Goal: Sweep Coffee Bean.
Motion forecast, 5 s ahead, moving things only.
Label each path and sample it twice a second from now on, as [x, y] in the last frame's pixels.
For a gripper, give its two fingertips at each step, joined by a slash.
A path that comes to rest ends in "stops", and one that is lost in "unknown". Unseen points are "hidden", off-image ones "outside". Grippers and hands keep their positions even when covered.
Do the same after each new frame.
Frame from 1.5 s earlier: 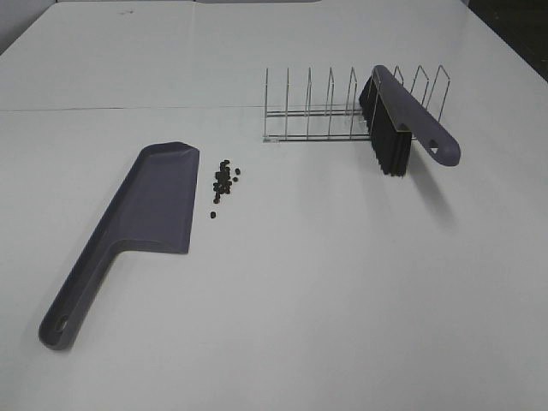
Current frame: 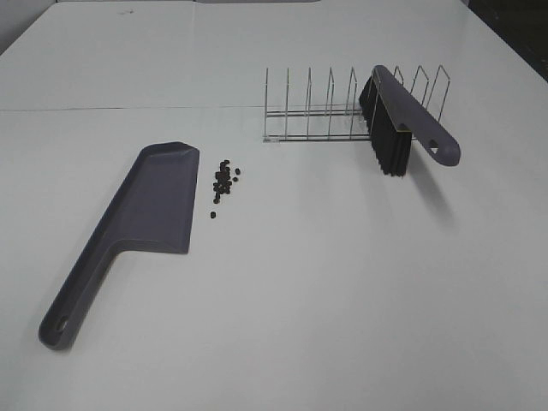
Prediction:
left gripper: outside outside outside outside outside outside outside outside outside [40, 269]/[105, 269] [56, 282]/[116, 283]

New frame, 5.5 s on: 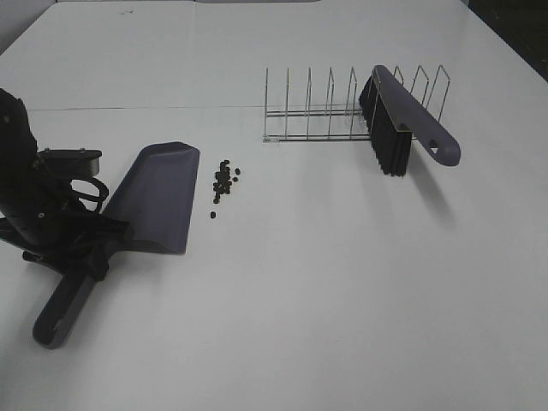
dark gray dustpan: [128, 228] [124, 217] [119, 205] [117, 208] [117, 209] [117, 208] [118, 207] [119, 204] stops
gray brush with black bristles: [402, 122] [402, 122] [402, 122] [402, 122] [402, 122] [402, 122] [402, 122] [402, 122] [402, 122] [404, 122] [411, 102]
left gripper: [71, 277]/[100, 280] [67, 266]/[96, 270] [62, 256]/[91, 259] [60, 257]/[89, 262] [60, 258]/[89, 263] [60, 258]/[89, 262] [60, 257]/[90, 261] [62, 254]/[91, 258] stops
right gripper: outside outside outside outside outside [406, 18]/[468, 14] [384, 59]/[438, 55] [379, 90]/[427, 87] [371, 110]/[415, 106] [382, 116]/[408, 112] [390, 100]/[414, 96]

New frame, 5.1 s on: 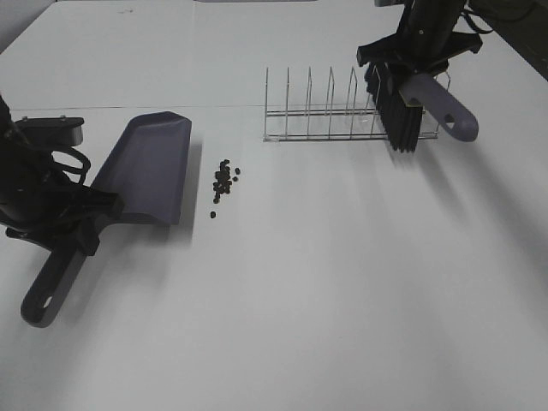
dark gray dustpan: [120, 200] [119, 201] [119, 218] [131, 228] [136, 228] [137, 227] [138, 227] [138, 227] [139, 227] [139, 227] [142, 217]
gray brush with black bristles: [414, 96] [431, 26] [399, 45] [352, 115] [313, 174] [258, 193] [204, 181] [238, 140] [326, 84] [390, 107] [429, 113]
pile of coffee beans: [223, 182] [223, 182] [223, 182] [223, 182] [223, 182] [211, 190] [162, 200] [138, 202] [139, 202] [139, 202] [142, 193]
left gripper: [63, 251]/[93, 255] [62, 252]/[91, 256] [64, 268]/[93, 271] [77, 279]/[106, 283] [82, 281]/[111, 284] [84, 280]/[113, 283] [85, 279]/[114, 283] [85, 279]/[114, 283] [85, 279]/[114, 283] [85, 279]/[114, 283] [90, 268]/[119, 272]
right gripper: [392, 94]/[416, 90] [407, 20]/[433, 15] [366, 40]/[397, 35] [319, 117]/[348, 110] [280, 175]/[305, 169] [225, 194]/[250, 188] [174, 177]/[202, 171] [207, 134]/[236, 127] [289, 81]/[319, 74] [356, 108]/[385, 101] [397, 115]/[427, 108]

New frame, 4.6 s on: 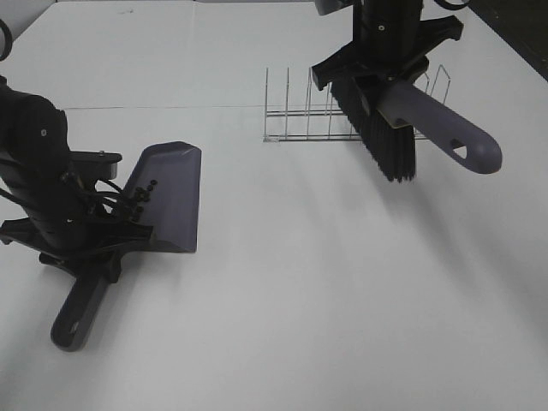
dark gray dustpan: [139, 227] [143, 214] [148, 201] [150, 199] [150, 202] [150, 202] [150, 204] [150, 205] [150, 206] [150, 206] [157, 200]
gray brush with black bristles: [402, 114] [436, 113] [470, 112] [468, 126] [446, 140] [432, 133] [424, 130] [416, 127] [408, 125] [402, 125] [401, 125]
pile of coffee beans: [139, 202] [143, 191] [147, 179] [149, 176] [150, 179] [151, 180] [151, 181] [151, 182] [152, 183] [152, 183] [158, 178]
left gripper: [85, 279]/[114, 283] [91, 266]/[120, 269] [97, 252]/[126, 255] [98, 248]/[128, 252] [96, 249]/[126, 254] [96, 250]/[126, 254] [96, 250]/[126, 255] [95, 251]/[125, 255] [95, 251]/[125, 255] [95, 251]/[125, 255] [104, 246]/[133, 250]
right gripper: [368, 116]/[398, 109] [404, 115]/[434, 108] [440, 114]/[470, 107] [439, 129]/[468, 122] [418, 141]/[446, 133] [405, 131]/[431, 125] [400, 126]/[424, 121] [394, 121]/[418, 117] [387, 115]/[423, 111] [378, 106]/[438, 103] [371, 82]/[435, 77]

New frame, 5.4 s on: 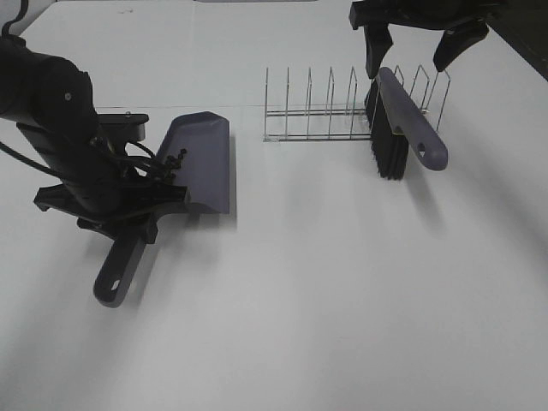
dark gray dustpan: [170, 192] [175, 212] stops
pile of coffee beans: [170, 170] [171, 195] stops
left gripper: [122, 240]/[150, 243] [127, 258]/[156, 261] [112, 254]/[172, 253] [7, 191]/[65, 192] outside outside outside outside outside outside outside
right gripper: [371, 78]/[439, 71] [420, 107]/[501, 100] [472, 154]/[546, 147] [543, 265]/[546, 258] outside outside outside outside outside outside outside

